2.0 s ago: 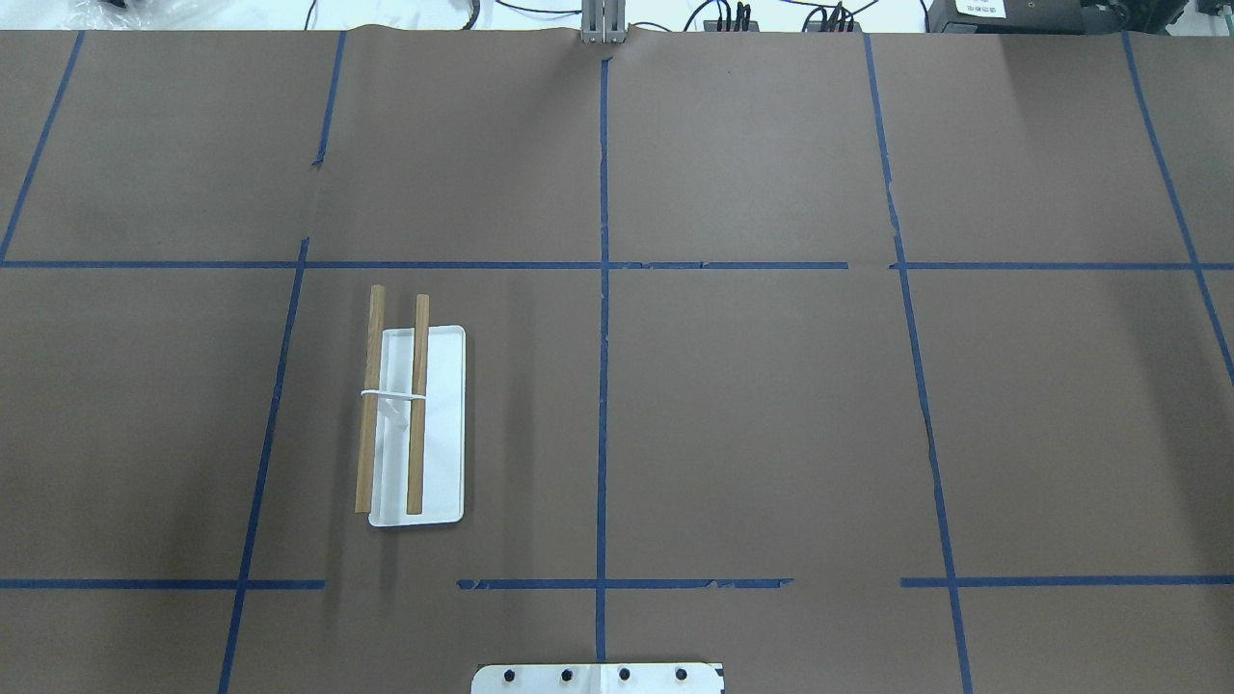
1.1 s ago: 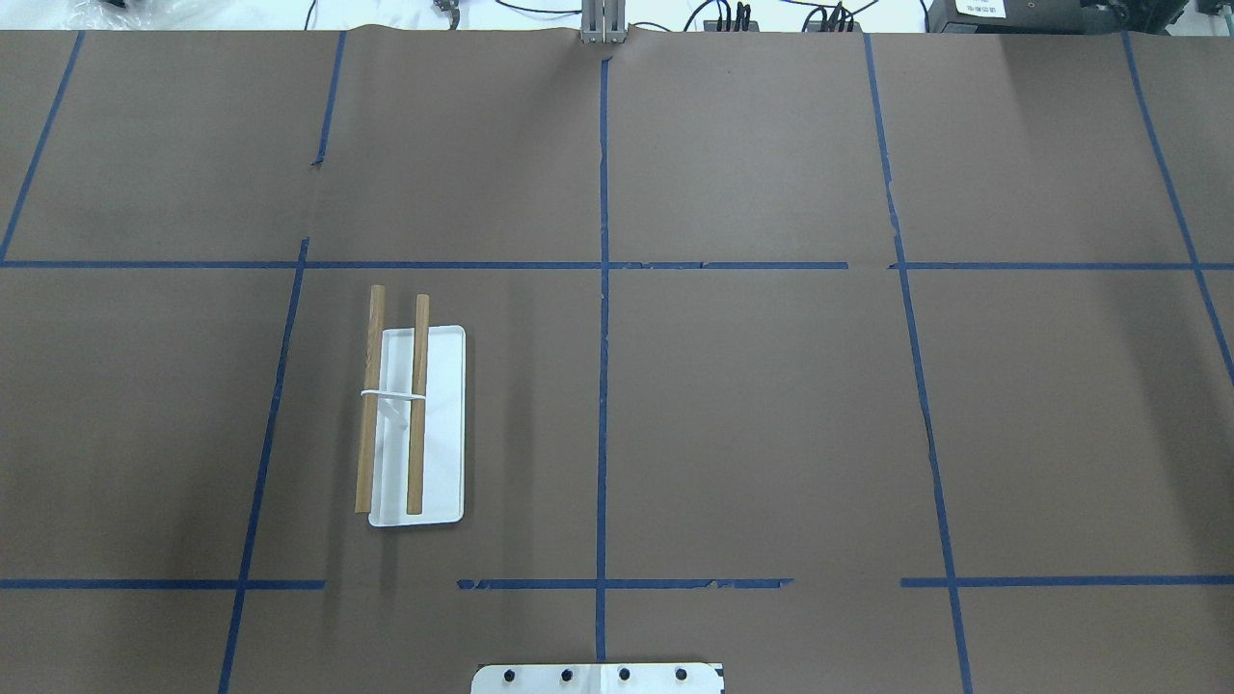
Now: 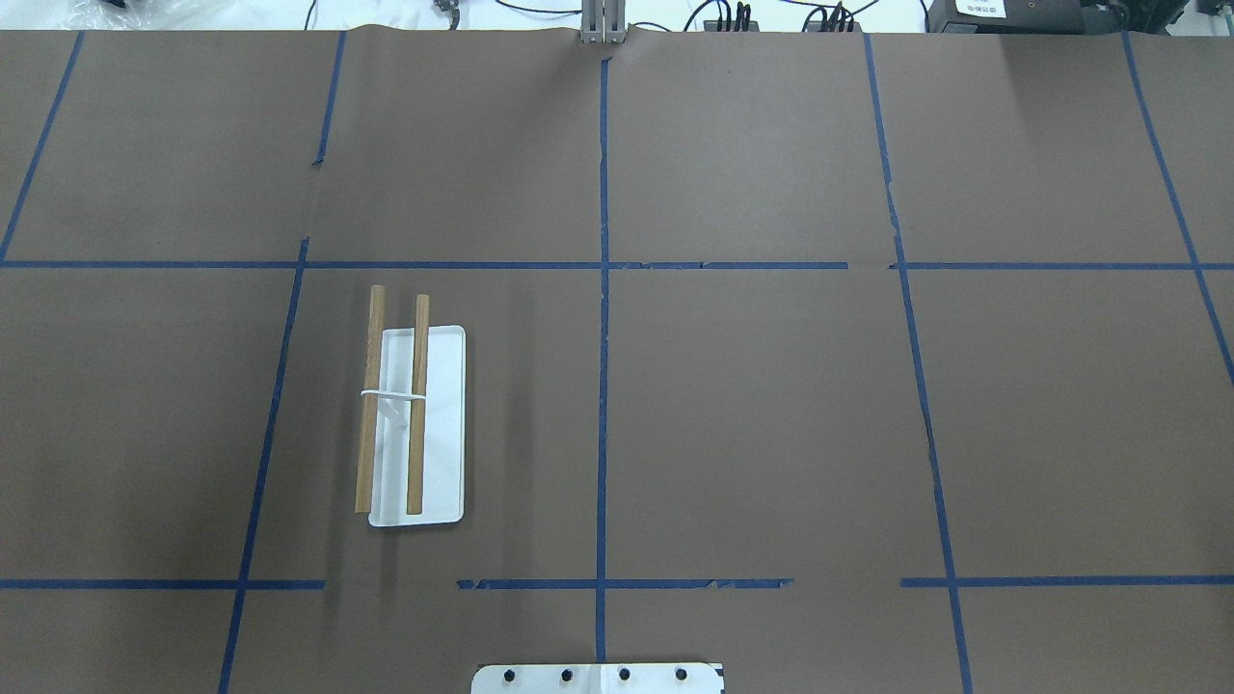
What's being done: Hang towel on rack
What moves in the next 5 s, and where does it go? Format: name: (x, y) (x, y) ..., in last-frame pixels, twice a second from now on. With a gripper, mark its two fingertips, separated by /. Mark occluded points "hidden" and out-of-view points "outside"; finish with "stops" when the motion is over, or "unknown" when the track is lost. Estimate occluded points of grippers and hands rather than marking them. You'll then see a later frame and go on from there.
purple towel: hidden hidden hidden hidden hidden (1221, 305) (1199, 232) (1088, 191) (978, 151) (869, 128) (764, 171)
robot's left gripper: outside outside outside outside outside outside outside outside outside (92, 142)/(148, 133) (333, 180)/(386, 137)
robot's right gripper: outside outside outside outside outside outside outside outside (1075, 88)/(1079, 87) (863, 99)/(868, 99) (758, 146)/(763, 147)

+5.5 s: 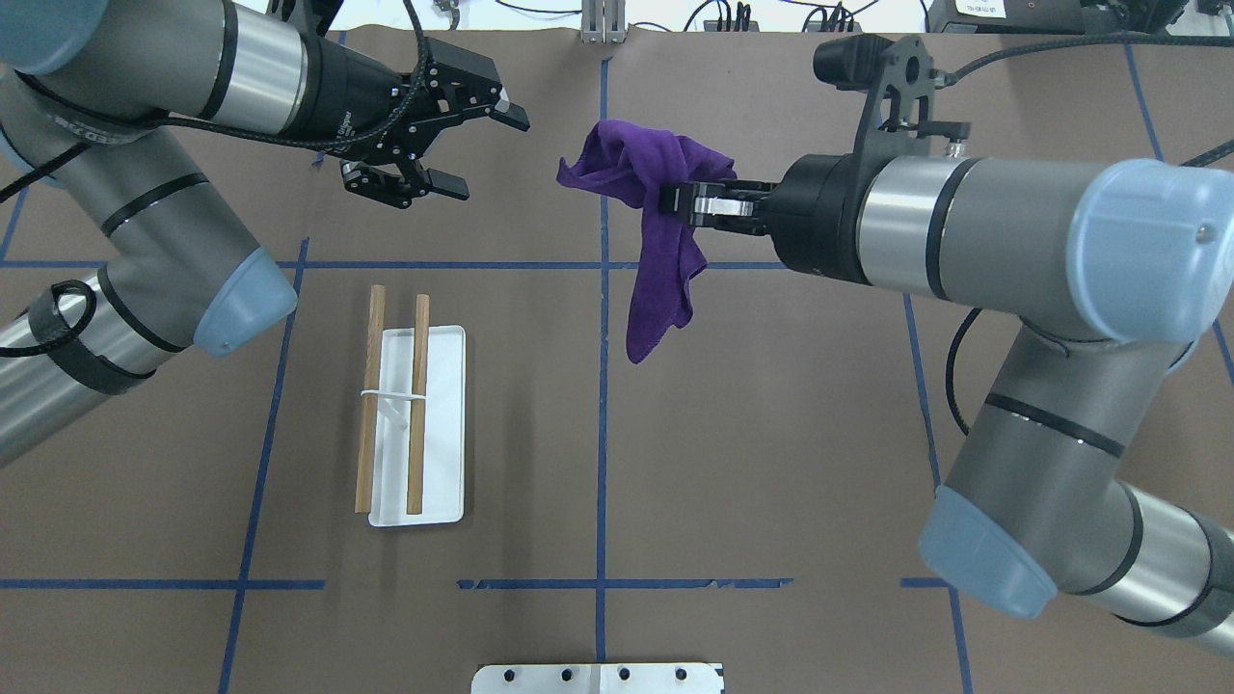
purple towel: (652, 216) (629, 220) (606, 223) (595, 226) (599, 227) (591, 224) (542, 205) (552, 224) (563, 214) (566, 163) (574, 200)
robot's left gripper: (464, 189)/(520, 127) (503, 177)/(557, 104) (512, 187)/(566, 114) (530, 195)/(585, 122) (566, 174)/(584, 150) (573, 163)/(575, 161) (571, 162)/(573, 159) (570, 160)/(572, 157) (578, 134)/(579, 131) (577, 77)/(579, 74) (577, 82)/(578, 79)
robot's right gripper: (669, 191)/(674, 192) (606, 230)/(610, 230) (595, 223)/(600, 223) (603, 214)/(608, 214) (604, 214)/(609, 214) (604, 215)/(609, 215) (581, 233)/(641, 233) (607, 269)/(682, 263) (730, 259)/(800, 256) (867, 215)/(946, 203) (997, 231)/(1084, 206)

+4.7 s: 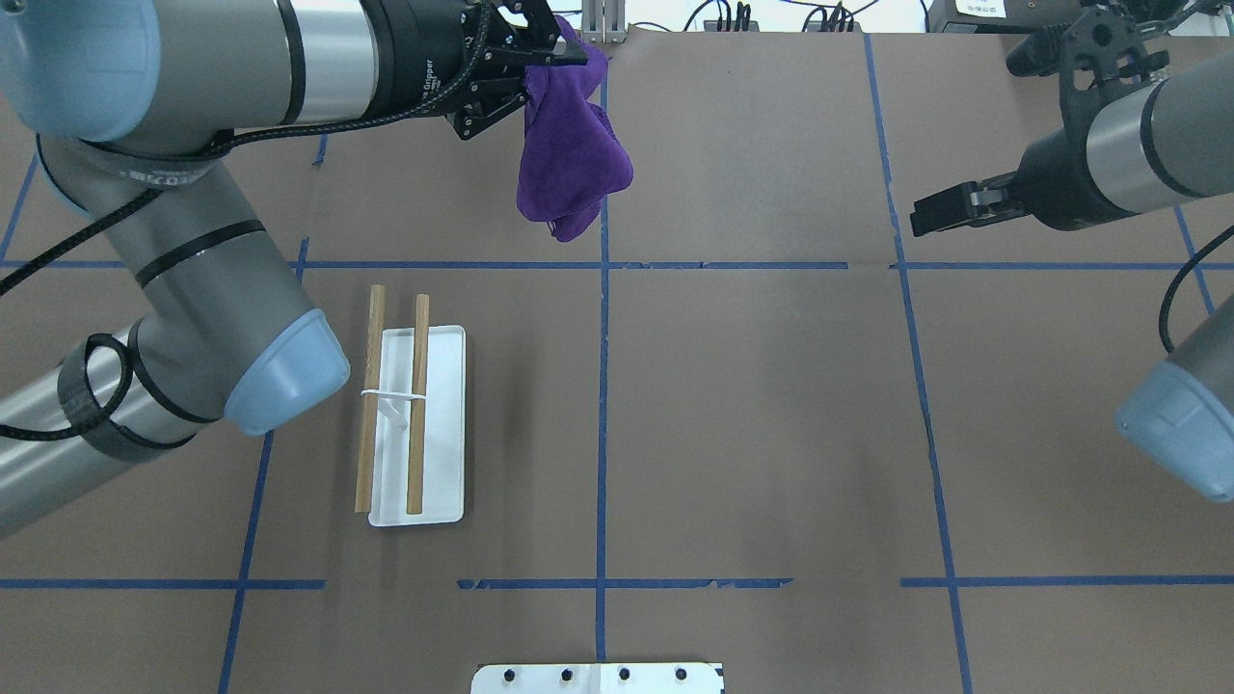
purple towel: (569, 139) (577, 234) (543, 309) (482, 363) (387, 368) (372, 373) (383, 382) (409, 389) stops
robot's left gripper: (578, 63)/(580, 60) (569, 118)/(571, 115) (523, 239)/(526, 237) (419, 290)/(421, 288) (297, 307)/(300, 305) (242, 327)/(245, 325) (222, 346)/(261, 321) (208, 352)/(296, 312) (181, 286)/(280, 268) (132, 206)/(232, 207) (25, 140)/(124, 153)
robot's right gripper: (909, 222)/(992, 207) (1060, 231)/(1148, 198) (1199, 247)/outside outside outside outside outside outside outside outside outside

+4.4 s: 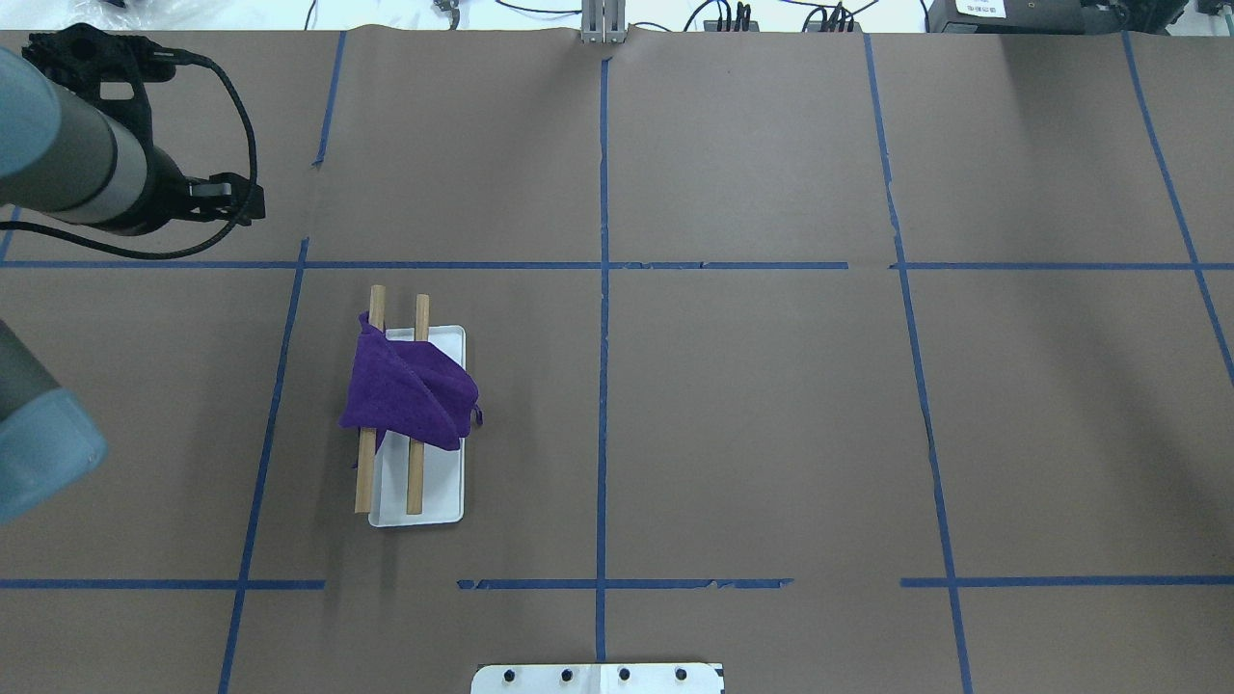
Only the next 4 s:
robot's left gripper: (145, 222)/(246, 219) (50, 152)/(150, 163) outside/(13, 134) outside outside outside stops

